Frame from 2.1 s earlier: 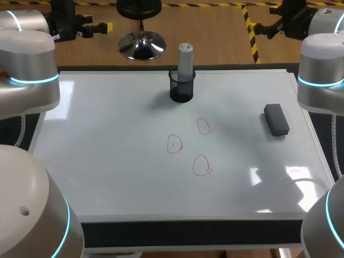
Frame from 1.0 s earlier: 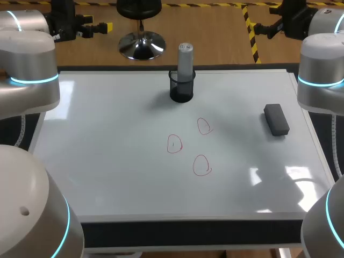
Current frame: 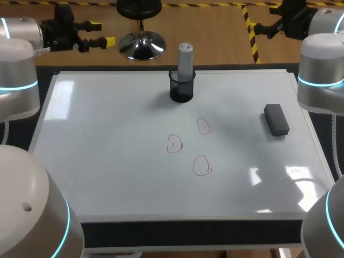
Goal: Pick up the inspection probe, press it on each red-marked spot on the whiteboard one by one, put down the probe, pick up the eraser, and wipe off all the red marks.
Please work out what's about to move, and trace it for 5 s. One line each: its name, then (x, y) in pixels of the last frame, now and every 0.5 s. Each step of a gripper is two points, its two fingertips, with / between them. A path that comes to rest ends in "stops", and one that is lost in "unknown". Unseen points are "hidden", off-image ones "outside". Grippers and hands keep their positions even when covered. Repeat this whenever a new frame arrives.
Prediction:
robot's left gripper: (102, 26)/(114, 38) (106, 31)/(114, 43) (113, 34)/(116, 49) (117, 37)/(117, 52) (121, 39)/(121, 53) (121, 39)/(121, 52) (129, 43)/(127, 59) (140, 50)/(138, 66) (151, 58)/(149, 75) (160, 57)/(158, 74) (169, 56)/(167, 72)

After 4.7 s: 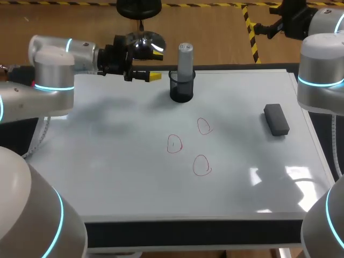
grey inspection probe: (185, 70) (185, 70) (185, 70) (185, 70) (184, 70) (184, 70) (184, 68) (185, 60) (186, 52) (184, 46) (181, 43)
robot's left gripper: (163, 57)/(161, 73) (172, 56)/(170, 71) (181, 52)/(179, 68) (187, 57)/(184, 73) (190, 56)/(188, 72) (190, 58)/(188, 68) (190, 55)/(188, 64) (192, 48)/(190, 58) (191, 37)/(190, 47) (189, 32)/(188, 42) (186, 29)/(184, 39)

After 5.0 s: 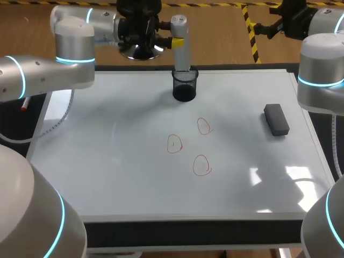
grey inspection probe: (181, 43) (180, 42) (180, 42) (168, 42) (157, 46) (147, 53) (137, 62) (129, 72) (124, 83) (127, 95) (137, 104)
robot's left gripper: (186, 29)/(184, 39) (185, 29)/(184, 39) (185, 28)/(183, 38) (173, 28)/(172, 38) (162, 31)/(160, 41) (151, 37)/(149, 48) (142, 48)/(138, 60) (134, 57)/(130, 69) (129, 68)/(125, 81) (132, 81)/(129, 94) (144, 90)/(140, 104)

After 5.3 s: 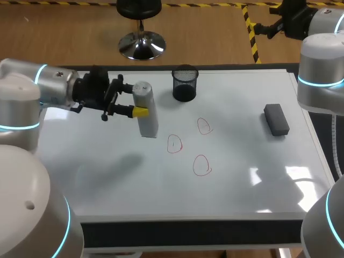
grey inspection probe: (146, 110) (156, 119) (167, 123) (171, 124) (173, 123) stops
robot's left gripper: (153, 95)/(149, 109) (164, 106)/(159, 119) (174, 110)/(170, 123) (182, 109)/(177, 121) stops
robot's right gripper: (249, 24)/(267, 11) (249, 24)/(267, 11) (249, 24)/(267, 11) (249, 24)/(267, 11) (249, 24)/(267, 11) (249, 24)/(267, 11) (249, 24)/(267, 11) (249, 24)/(267, 11) (251, 22)/(268, 11) (248, 10)/(267, 8) (249, 8)/(269, 9)

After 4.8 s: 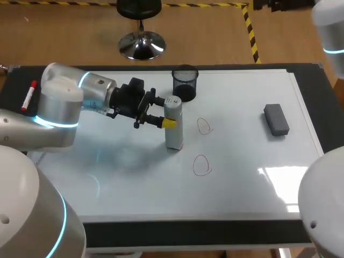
robot's right gripper: (249, 8)/(269, 9) (249, 8)/(269, 9) (247, 10)/(269, 11) (241, 22)/(265, 21) (239, 34)/(265, 35) (239, 48)/(268, 50) (243, 61)/(274, 64) (253, 66)/(285, 69) (258, 68)/(290, 72) stops

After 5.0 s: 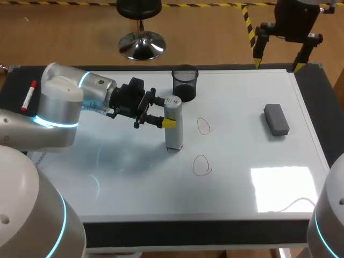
robot's right gripper: (258, 68)/(290, 72) (260, 87)/(291, 89) (261, 99)/(292, 99) (264, 109)/(294, 108) (269, 114)/(297, 113) (270, 117)/(296, 116) (268, 118)/(293, 117) (266, 120)/(291, 118) (266, 119)/(290, 119) (266, 121)/(290, 121) (264, 123)/(288, 123)

